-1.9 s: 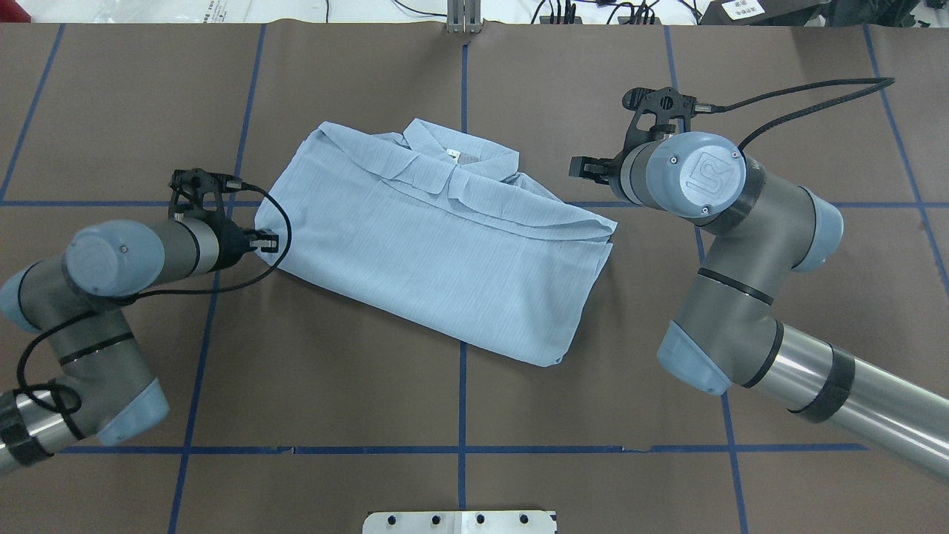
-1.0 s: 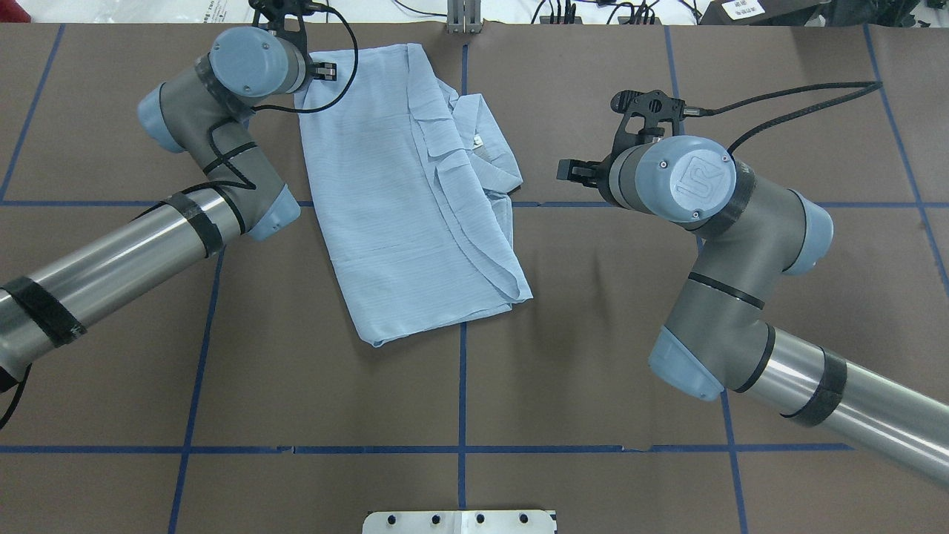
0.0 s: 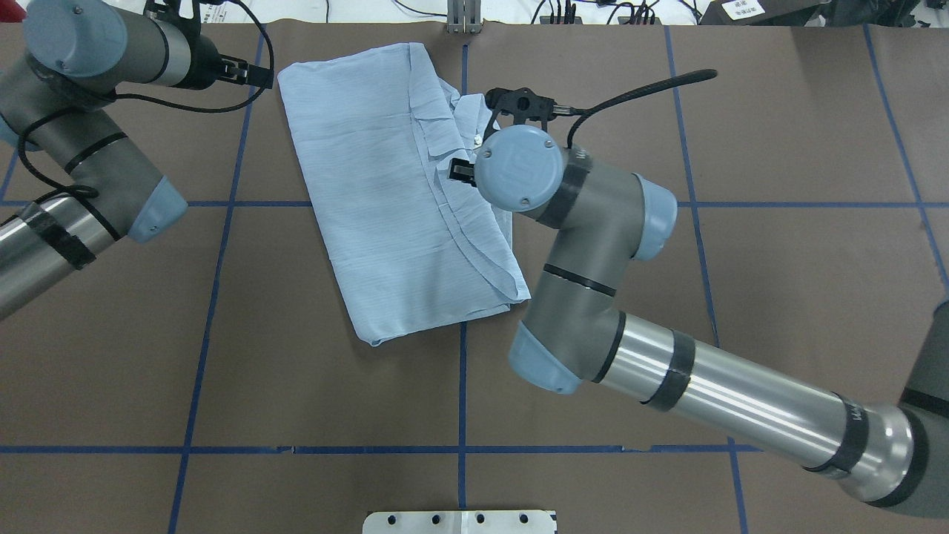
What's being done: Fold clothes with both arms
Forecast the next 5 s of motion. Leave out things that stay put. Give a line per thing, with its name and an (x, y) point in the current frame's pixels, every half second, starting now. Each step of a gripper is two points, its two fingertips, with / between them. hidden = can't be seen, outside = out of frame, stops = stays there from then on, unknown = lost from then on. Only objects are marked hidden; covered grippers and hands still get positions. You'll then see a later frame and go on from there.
robot's left gripper: (220, 66)/(271, 80) (213, 75)/(263, 89) (204, 84)/(254, 97) (200, 86)/(251, 100) (200, 87)/(251, 100) (202, 89)/(252, 102) stops
robot's right gripper: (470, 177)/(526, 187) (428, 203)/(481, 200) (443, 228)/(489, 212) (452, 236)/(495, 216) (456, 239)/(499, 218) (474, 222)/(516, 199) (502, 196)/(545, 171) (457, 217)/(504, 195) (460, 250)/(495, 231) (473, 263)/(494, 250) (477, 275)/(498, 262)

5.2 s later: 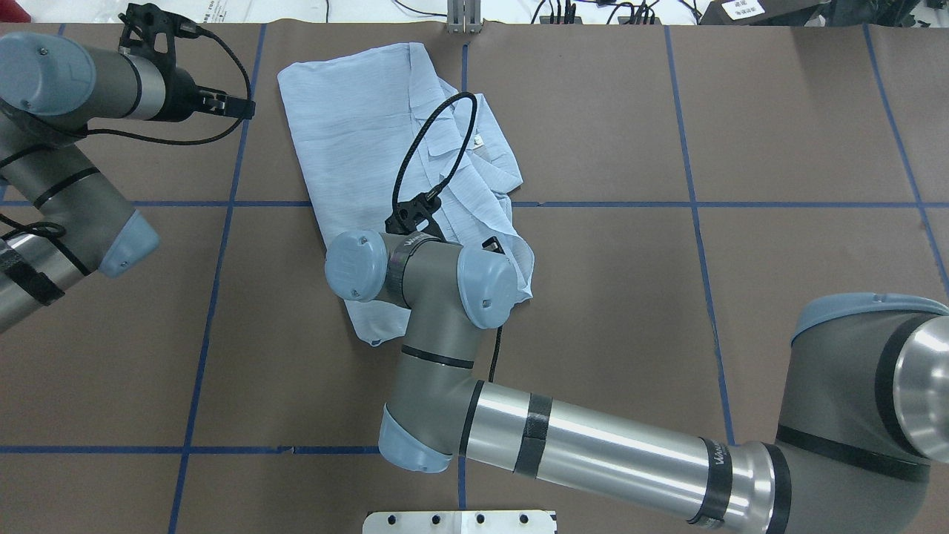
robot's left gripper: (202, 95)/(252, 109) (202, 95)/(252, 109) (203, 97)/(253, 110) (207, 102)/(257, 114) (208, 104)/(258, 115) (207, 105)/(257, 116) (206, 106)/(255, 118) (202, 109)/(252, 120) (202, 109)/(252, 121) (204, 108)/(254, 120) (235, 115)/(284, 119)
robot's right gripper: (482, 278)/(502, 264) (488, 276)/(500, 267) (517, 266)/(517, 266) (561, 243)/(564, 241) (533, 219)/(569, 207) (485, 192)/(537, 178) (468, 177)/(515, 160) (469, 172)/(514, 155) (494, 154)/(537, 134) (575, 103)/(619, 78) (558, 97)/(610, 74)

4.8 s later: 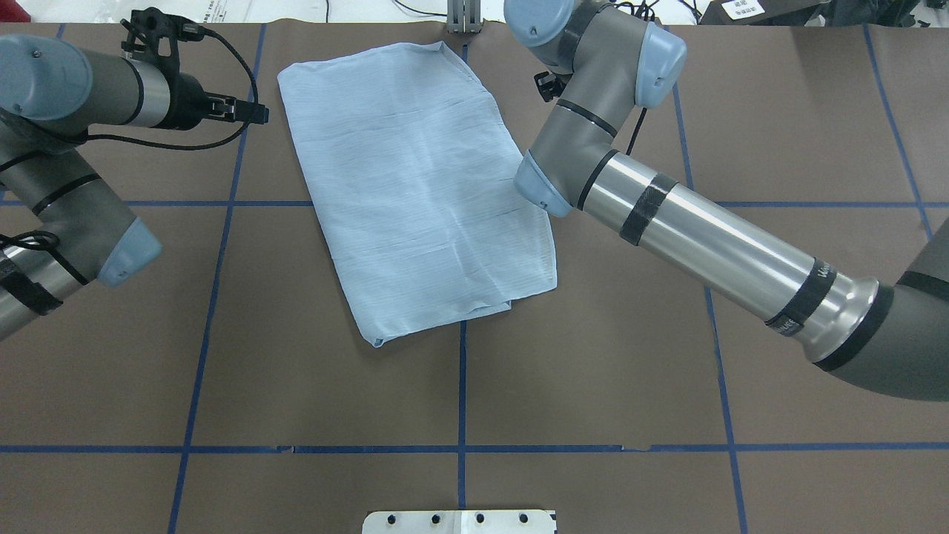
robot's left gripper: (218, 108)/(267, 117) (270, 148)/(319, 144) (310, 244)/(364, 227) (328, 307)/(373, 283) (343, 331)/(381, 309) (352, 335)/(388, 315) (358, 333)/(386, 318) (375, 325)/(377, 324) stops
robot's right gripper: (570, 94)/(619, 69) (548, 112)/(605, 98) (536, 136)/(597, 139) (527, 148)/(585, 159) (528, 151)/(585, 163) (526, 155)/(583, 166) (526, 158)/(583, 169) (526, 161)/(583, 172) (508, 196)/(561, 220) (487, 257)/(532, 289) (484, 289)/(525, 322)

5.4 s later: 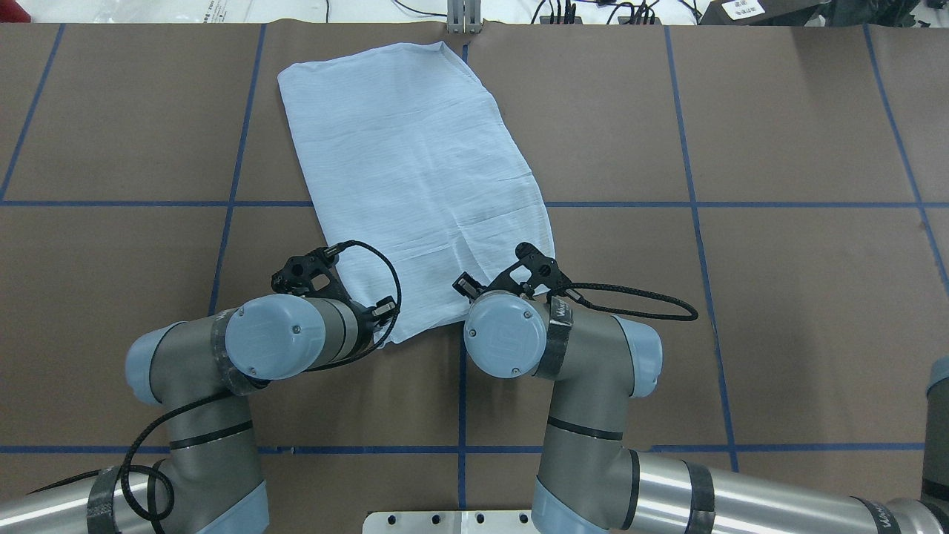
light blue shirt: (415, 191) (415, 191) (415, 191) (415, 191) (415, 191) (415, 191) (415, 191) (415, 191) (416, 190) (431, 219) (446, 259)
robot's left gripper: (377, 324)/(377, 324) (376, 324)/(376, 324) (375, 324)/(375, 324) (375, 325)/(375, 325) (374, 325)/(374, 325) (373, 325)/(374, 325) (374, 326)/(374, 326) (374, 326)/(374, 326) (384, 323)/(384, 323) (405, 325)/(405, 325) (408, 357)/(409, 356)
robot's right gripper: (477, 291)/(510, 322) (479, 295)/(504, 318) (480, 295)/(500, 314) (490, 300)/(495, 305) (490, 295)/(507, 310) (492, 294)/(510, 311) (487, 292)/(507, 311) (493, 298)/(495, 299) (497, 282)/(497, 282) (521, 315)/(521, 315) (536, 377)/(537, 377)

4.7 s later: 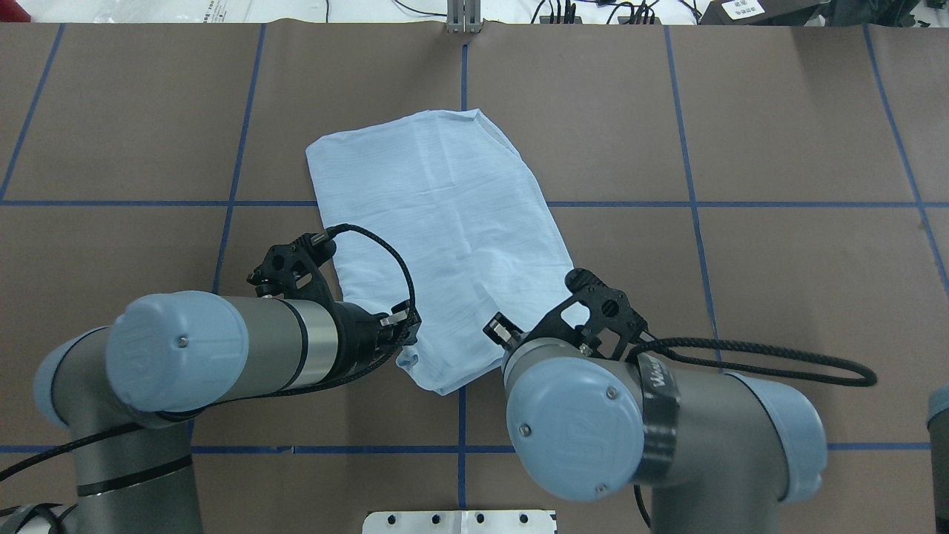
light blue shirt: (442, 242) (449, 269) (446, 262) (442, 251) (439, 241) (438, 234) (436, 228) stops
robot's left gripper: (411, 334)/(411, 334) (405, 362)/(405, 362) (384, 320)/(384, 320) (351, 240)/(351, 240) (345, 182)/(345, 182) (343, 166)/(343, 166) (339, 169)/(339, 169) (316, 156)/(343, 152) (246, 166)/(303, 169) (115, 161)/(183, 182) outside
robot's right gripper: (527, 346)/(527, 346) (535, 375)/(535, 375) (513, 310)/(513, 311) (479, 225)/(479, 226) (465, 173)/(466, 173) (462, 150)/(462, 150) (458, 148)/(458, 148) (434, 126)/(459, 136) (445, 100)/(501, 114) (630, 72)/(695, 69) (880, 82)/(944, 63)

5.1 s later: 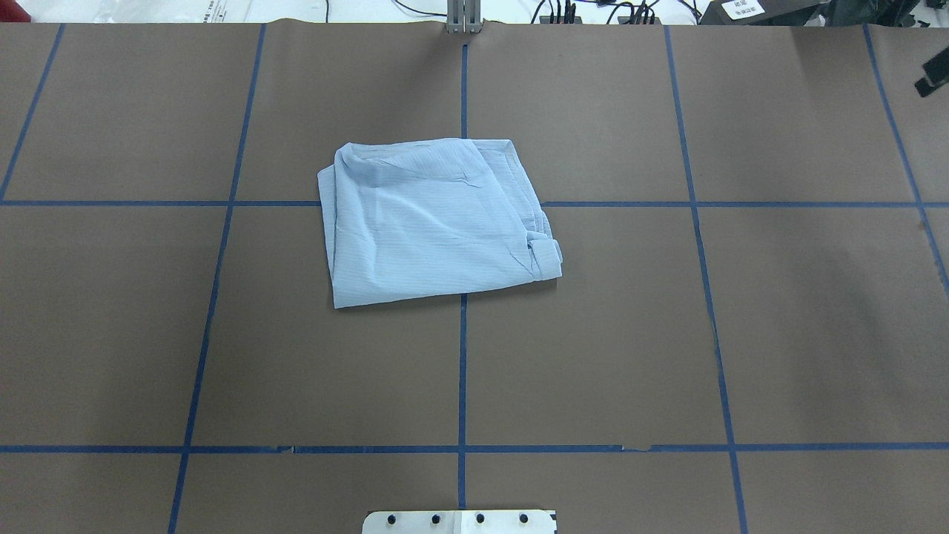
robot's right gripper: (918, 92)/outside outside outside stops

